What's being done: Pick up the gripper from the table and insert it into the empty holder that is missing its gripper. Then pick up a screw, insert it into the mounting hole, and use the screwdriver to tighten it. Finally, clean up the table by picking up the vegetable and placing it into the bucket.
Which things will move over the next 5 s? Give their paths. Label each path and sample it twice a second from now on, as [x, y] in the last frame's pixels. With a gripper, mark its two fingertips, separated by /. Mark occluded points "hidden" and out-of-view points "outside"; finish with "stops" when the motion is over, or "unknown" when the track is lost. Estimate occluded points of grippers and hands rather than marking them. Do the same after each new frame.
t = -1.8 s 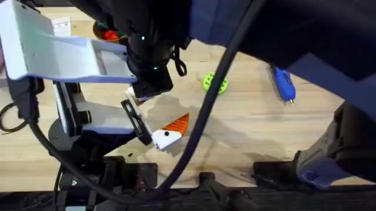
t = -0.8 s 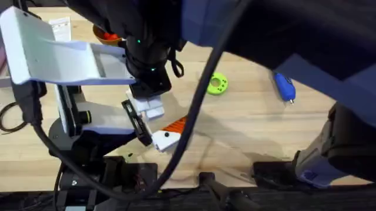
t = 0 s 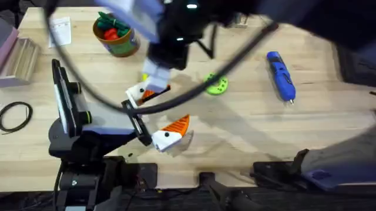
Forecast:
blue electric screwdriver: [282, 77] [282, 77] [282, 77] [282, 77] [282, 77] [282, 77] [282, 77] [282, 77] [282, 76] [281, 76] [281, 52]
black screw: [142, 90] [142, 90] [142, 90] [144, 94] [147, 101] [150, 105] stops
left gripper: [170, 87]/[189, 114] [170, 87]/[189, 114] [170, 87]/[189, 114] [173, 90]/[186, 109] [176, 95]/[182, 104] [179, 98]/[180, 100] stops
right gripper: [153, 74]/[150, 51] [215, 70]/[234, 58] [242, 56]/[272, 49] [243, 53]/[275, 47] [252, 56]/[286, 55] [267, 54]/[304, 57] [273, 56]/[306, 56] [266, 70]/[295, 65] [268, 74]/[291, 71] [274, 72]/[287, 70] [272, 47]/[286, 46]

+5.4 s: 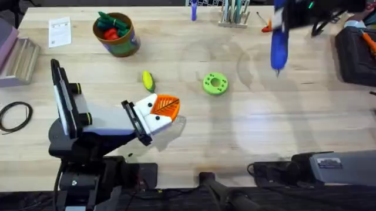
blue electric screwdriver: [280, 34] [252, 2] [194, 3] [154, 14] [145, 30] [137, 38] [125, 43] [120, 45] [119, 46] [119, 48] [120, 51]
right gripper: [271, 28]/[286, 26] outside outside outside [133, 7]/[135, 0] [122, 20]/[126, 4] [112, 40]/[115, 13] [110, 49]/[112, 19] [111, 53]/[112, 22] [112, 55]/[112, 26] [112, 58]/[113, 30]

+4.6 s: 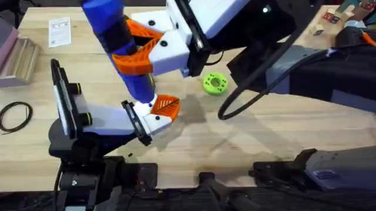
blue electric screwdriver: [119, 49] [120, 52] [122, 54] [119, 49] [112, 38] [131, 25] [191, 18] [235, 32] [248, 47] [261, 63] [261, 62]
black screw: [150, 105] [150, 105] [150, 106] [150, 105] [150, 104] [150, 103] [150, 103] [150, 103] [150, 103] [150, 103] [142, 92]
left gripper: [179, 98]/[180, 100] [179, 98]/[180, 100] [179, 99]/[180, 100] [179, 99]/[180, 101] [179, 99]/[180, 100] [179, 99]/[180, 100] [179, 99]/[180, 100] [179, 99]/[180, 100] [179, 99]/[180, 100] [179, 99]/[180, 100] [172, 88]/[184, 104]
right gripper: [112, 56]/[112, 27] [112, 58]/[113, 31] [114, 62]/[114, 34] [106, 50]/[107, 26] [90, 27]/[94, 10] [80, 14]/[86, 0] outside [222, 22]/[233, 18] [236, 47]/[244, 37] [250, 72]/[254, 57] outside

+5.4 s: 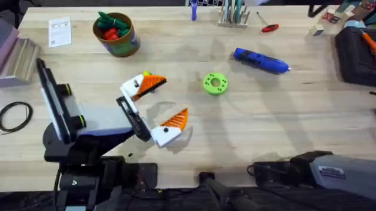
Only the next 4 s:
black screw: [136, 83] [92, 75] hidden hidden hidden hidden hidden hidden hidden
yellow toy corn: [149, 81] [149, 81] [149, 81] [149, 81] [149, 82] [150, 83] [142, 72] [122, 44] [106, 22]
left gripper: [166, 79]/[187, 108] [127, 68]/[162, 81] [115, 72]/[151, 75] [118, 80]/[156, 74] [127, 85]/[159, 76] [138, 85]/[157, 80] [137, 73]/[148, 70] [117, 46]/[128, 43] [101, 23]/[112, 21]
right gripper: outside [258, 10]/[285, 5] [247, 41]/[277, 34] [245, 50]/[275, 45] [245, 51]/[275, 45] stops

